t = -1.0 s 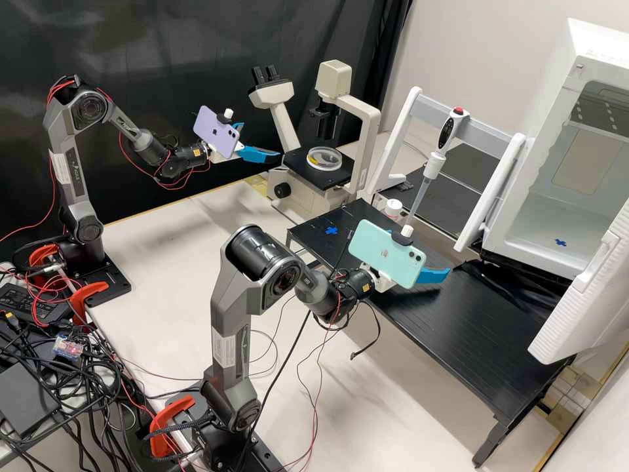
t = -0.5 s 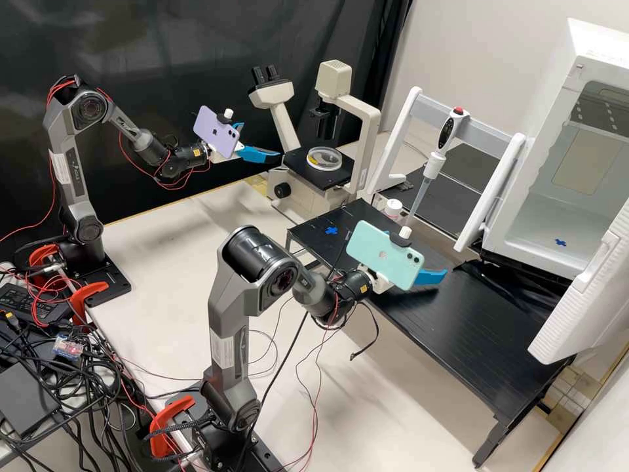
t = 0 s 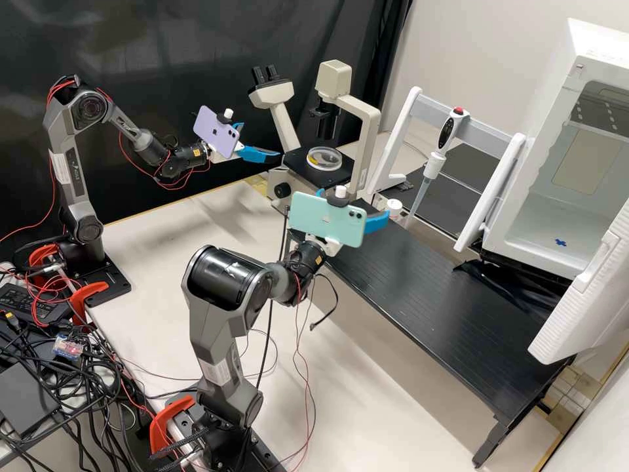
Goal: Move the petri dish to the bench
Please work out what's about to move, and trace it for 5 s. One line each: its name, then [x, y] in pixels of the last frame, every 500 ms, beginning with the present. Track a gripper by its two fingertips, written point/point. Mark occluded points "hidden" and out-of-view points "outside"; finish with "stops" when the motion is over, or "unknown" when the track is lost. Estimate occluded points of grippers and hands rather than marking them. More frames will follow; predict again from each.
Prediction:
clear petri dish: [324, 158] [324, 158] [324, 158] [324, 158] hidden hidden hidden [325, 162] [328, 180] [331, 198] [331, 213]
robot's right gripper: [389, 214]/[328, 191] [357, 172]/[297, 160] [341, 155]/[285, 144] [349, 152]/[297, 138] [345, 167]/[316, 158] [346, 170]/[316, 162] [349, 176]/[320, 167] [348, 178]/[318, 169] [338, 173]/[305, 162] [346, 189]/[311, 177] [355, 224]/[321, 210]

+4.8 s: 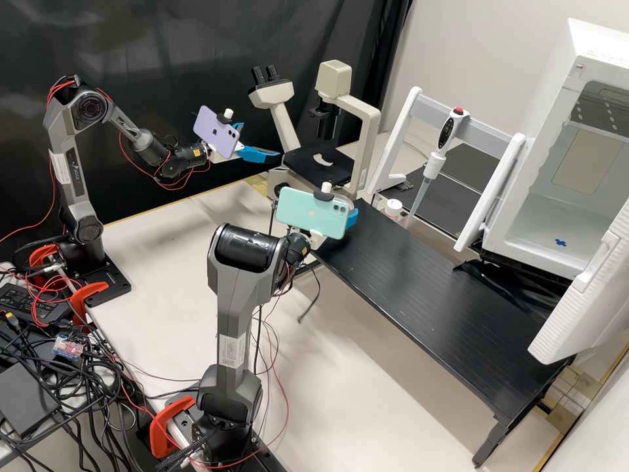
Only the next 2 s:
clear petri dish: [333, 208] [328, 219] [327, 225] [333, 226] [336, 226]
robot's right gripper: [355, 212]/[320, 199] [350, 229]/[314, 216] [345, 229]/[310, 217] [362, 236]/[305, 216] [366, 234]/[308, 215]

